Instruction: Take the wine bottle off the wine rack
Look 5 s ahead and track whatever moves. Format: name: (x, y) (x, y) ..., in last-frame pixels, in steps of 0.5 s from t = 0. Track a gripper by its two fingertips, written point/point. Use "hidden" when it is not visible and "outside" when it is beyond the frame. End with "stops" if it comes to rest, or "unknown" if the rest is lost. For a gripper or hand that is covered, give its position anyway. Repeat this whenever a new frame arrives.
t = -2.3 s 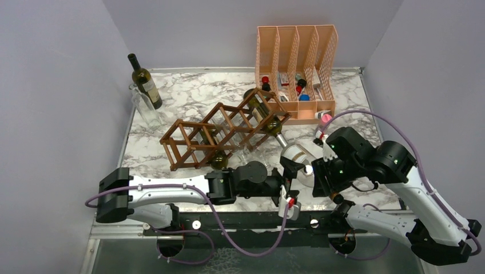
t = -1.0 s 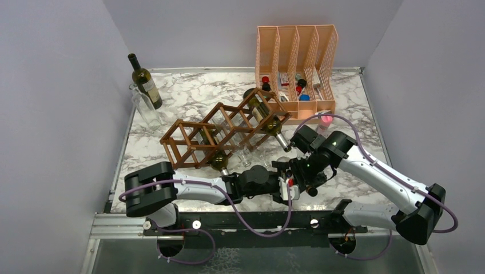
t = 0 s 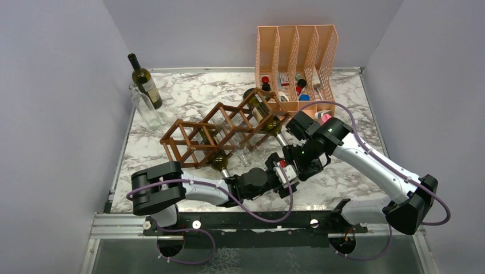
clear bottle with dark cap: (292, 172) (292, 170) (292, 169) (292, 168) (294, 168) (307, 162) (339, 145) (353, 135) (351, 127) (350, 119) (349, 117)
robot's left gripper: (288, 161)/(299, 182) (286, 158)/(299, 177) (291, 154)/(304, 173) (293, 153)/(307, 173) (284, 154)/(297, 179) (258, 106)/(278, 128) (237, 89)/(260, 107) (233, 92)/(255, 110) stops
robot's right gripper: (289, 181)/(303, 178) (282, 175)/(300, 171) (284, 168)/(304, 162) (287, 165)/(307, 158) (295, 158)/(305, 155) (302, 152)/(312, 151) (341, 132)/(350, 134) (360, 115)/(369, 119) (360, 102)/(368, 105) (353, 101)/(364, 106) (350, 92)/(371, 101)

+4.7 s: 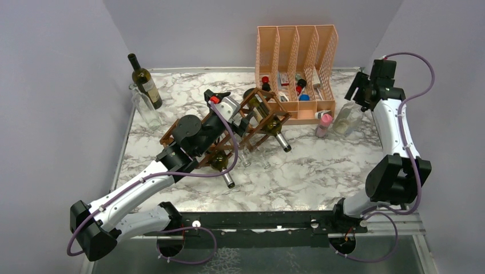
green wine bottle: (266, 118) (266, 118) (266, 118) (266, 118) (266, 118) (266, 118) (266, 118) (271, 124) (278, 135) (286, 141) (300, 152)
robot's left gripper: (231, 93)/(254, 111) (232, 94)/(254, 111) (224, 89)/(247, 102) (220, 95)/(243, 104) (220, 96)/(243, 105) (221, 96)/(243, 105) (221, 96)/(243, 105) (220, 96)/(243, 105) (219, 95)/(242, 104) (219, 95)/(242, 103) (235, 92)/(254, 105)
robot's right gripper: (349, 98)/(367, 105) (345, 92)/(366, 100) (299, 114)/(317, 118) (286, 135)/(298, 138) (274, 141)/(280, 142) (271, 142)/(276, 143) (270, 140)/(273, 141) (275, 147)/(278, 147) (284, 160)/(287, 160) (293, 163)/(297, 164) (306, 173)/(312, 174)

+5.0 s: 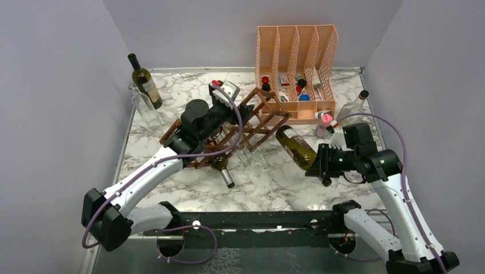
green wine bottle: (300, 152) (302, 151) (304, 155) (302, 159) (301, 162) (300, 164) (300, 165) (300, 165) (300, 167) (300, 167) (307, 164)
robot's left gripper: (235, 92)/(254, 106) (289, 143)/(291, 170) (304, 151)/(301, 176) (308, 156)/(306, 174) (296, 155)/(300, 175) (297, 155)/(304, 174) (296, 152)/(305, 170) (299, 156)/(307, 175) stops
robot's right gripper: (307, 173)/(312, 174) (310, 171)/(316, 171) (312, 181)/(318, 181) (311, 185)/(317, 185) (305, 166)/(323, 165) (308, 155)/(327, 154) (310, 154)/(323, 153) (309, 151)/(315, 150) (305, 153)/(316, 152) (305, 154)/(318, 153) (311, 154)/(317, 154)

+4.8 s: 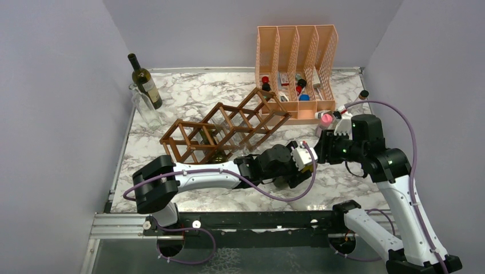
green wine bottle: (300, 167) (317, 159) (334, 151) (349, 142) (355, 133) (355, 130) stops
robot's left gripper: (299, 158)/(308, 176) (303, 153)/(313, 175) (298, 131)/(312, 157) (283, 117)/(300, 138) (282, 117)/(299, 138) (284, 119)/(300, 141) (283, 119)/(299, 142) (280, 114)/(296, 139) (263, 99)/(283, 122) (211, 77)/(239, 90) (212, 79)/(239, 92)
robot's right gripper: (308, 155)/(317, 154) (318, 147)/(324, 148) (345, 136)/(353, 138) (353, 125)/(360, 127) (367, 119)/(373, 123) (366, 116)/(373, 119) (358, 113)/(373, 121) (361, 90)/(382, 101) (310, 92)/(326, 95) (245, 148)/(263, 144) (234, 164)/(252, 161)

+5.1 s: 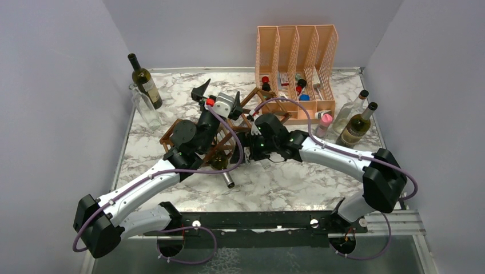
clear square glass bottle: (233, 139) (233, 139) (234, 140) (239, 144) (247, 151) (254, 155) (261, 158) (270, 166) (284, 176) (294, 174) (296, 175)
robot's left gripper: (212, 79)/(239, 91) (210, 79)/(236, 91) (210, 78)/(237, 91) (210, 78)/(237, 90) (210, 78)/(237, 90) (211, 78)/(238, 91) (213, 79)/(240, 92) (220, 82)/(245, 96) (254, 96)/(272, 118) (301, 150)/(300, 178) (310, 173)/(308, 199)
robot's right gripper: (231, 162)/(248, 159) (231, 157)/(244, 156) (232, 157)/(239, 157) (241, 160)/(247, 159) (255, 166)/(260, 165) (257, 170)/(263, 169) (266, 170)/(272, 169) (277, 175)/(283, 174) (297, 187)/(303, 186) (314, 188)/(321, 187) (322, 190)/(329, 189)

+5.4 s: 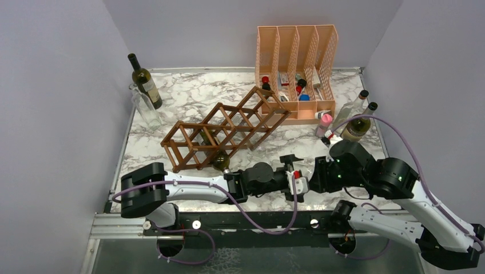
clear square glass bottle: (298, 176) (297, 177) (297, 175) (296, 170) (294, 167) (295, 165) (309, 154) (325, 142) (328, 134) stops
robot's left gripper: (304, 161)/(309, 187) (305, 168)/(307, 184) (303, 168)/(306, 184) (299, 163)/(305, 178) (298, 159)/(305, 175) (296, 151)/(307, 175) (283, 130)/(300, 152) (265, 114)/(286, 131) (261, 110)/(283, 127) (259, 107)/(281, 124) (256, 105)/(278, 122)
robot's right gripper: (308, 185)/(315, 184) (305, 188)/(311, 185) (299, 175)/(316, 171) (296, 159)/(316, 156) (293, 162)/(309, 161) (300, 155)/(306, 155) (312, 140)/(319, 141) (337, 120)/(344, 122) (337, 113)/(343, 116) (333, 112)/(341, 114) (326, 112)/(349, 116)

